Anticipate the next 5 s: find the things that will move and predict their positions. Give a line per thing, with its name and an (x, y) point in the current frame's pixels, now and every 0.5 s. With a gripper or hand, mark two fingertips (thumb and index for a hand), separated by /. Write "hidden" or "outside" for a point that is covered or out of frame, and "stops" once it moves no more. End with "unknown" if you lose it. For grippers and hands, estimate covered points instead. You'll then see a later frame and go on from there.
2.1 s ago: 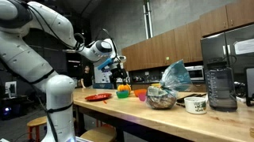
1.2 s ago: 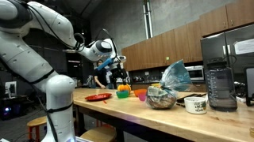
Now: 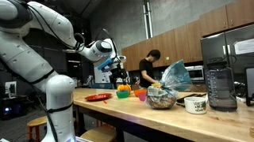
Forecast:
hand on the left: (160, 82)/(161, 84) (191, 73)/(191, 75) (222, 64)/(221, 66) outside outside outside outside outside outside outside outside
gripper: (125, 86)/(117, 89) (125, 86)/(117, 89) (127, 86)/(118, 89) (131, 86)/(123, 88) (134, 86)/(126, 88) (139, 89)/(130, 90) (142, 91)/(134, 92) (144, 93)/(136, 93) (143, 97)/(139, 97) (141, 97)/(141, 97) (137, 97)/(137, 97)

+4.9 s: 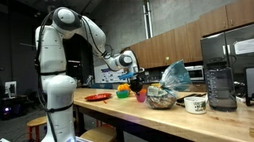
pink plastic bowl: (142, 98) (136, 98) (125, 98) (114, 99) (109, 99) stops
gripper: (139, 97)/(138, 97) (131, 98)/(131, 98) (120, 99)/(120, 99) (109, 99)/(108, 99) (103, 99)/(103, 99) (105, 98)/(103, 99) (109, 95)/(102, 97) (110, 89)/(101, 92) (111, 86)/(102, 89) (111, 86)/(102, 90) (114, 87)/(106, 89)

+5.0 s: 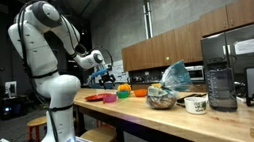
gripper: (114, 87)/(106, 89) (117, 87)/(111, 89) (119, 89)/(114, 90) (120, 90)/(117, 90) (121, 90)/(118, 90) (121, 92)/(119, 92) (121, 94)/(119, 93) (121, 94)/(120, 93) (121, 92)/(119, 92) (119, 88)/(117, 88) (113, 86)/(111, 86)

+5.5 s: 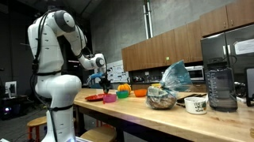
gripper: (108, 91)/(105, 91) (106, 95)/(102, 95) (108, 93)/(101, 94) (114, 90)/(107, 90) (120, 88)/(114, 89) (121, 89)/(118, 89) (123, 91)/(121, 90) (124, 94)/(123, 92) stops

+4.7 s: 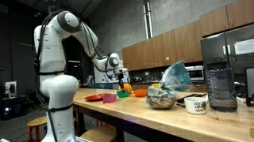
blue plastic bowl: (123, 93) (123, 93) (123, 93) (123, 93) (123, 93) (123, 93) (122, 93) (120, 93) (120, 93) (119, 93) (117, 93)
green plastic bowl: (123, 94) (123, 94) (123, 94) (123, 94) (123, 94) (123, 94) (122, 94) (120, 94) (120, 94) (119, 95) (117, 95)
gripper: (124, 93)/(124, 92) (124, 92)/(123, 91) (123, 91)/(123, 91) (123, 91)/(123, 91) (122, 91)/(121, 90) (122, 91)/(120, 90) (122, 92)/(121, 92) (121, 92)/(121, 92) (122, 91)/(122, 91) (121, 88)/(121, 88) (119, 92)/(119, 92)

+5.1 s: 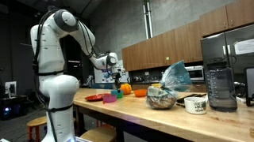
blue plastic bowl: (117, 93) (117, 91) (118, 87) (119, 88) (120, 91) (120, 92) (124, 93) (127, 94) (126, 97) (125, 98) (125, 98)
gripper: (119, 93)/(119, 93) (120, 88)/(120, 88) (120, 84)/(120, 84) (123, 84)/(123, 84) (123, 89)/(123, 89) (123, 91)/(123, 91) (126, 90)/(126, 90) (129, 90)/(129, 90) (127, 93)/(127, 93) (126, 94)/(126, 93) (126, 89)/(123, 89)

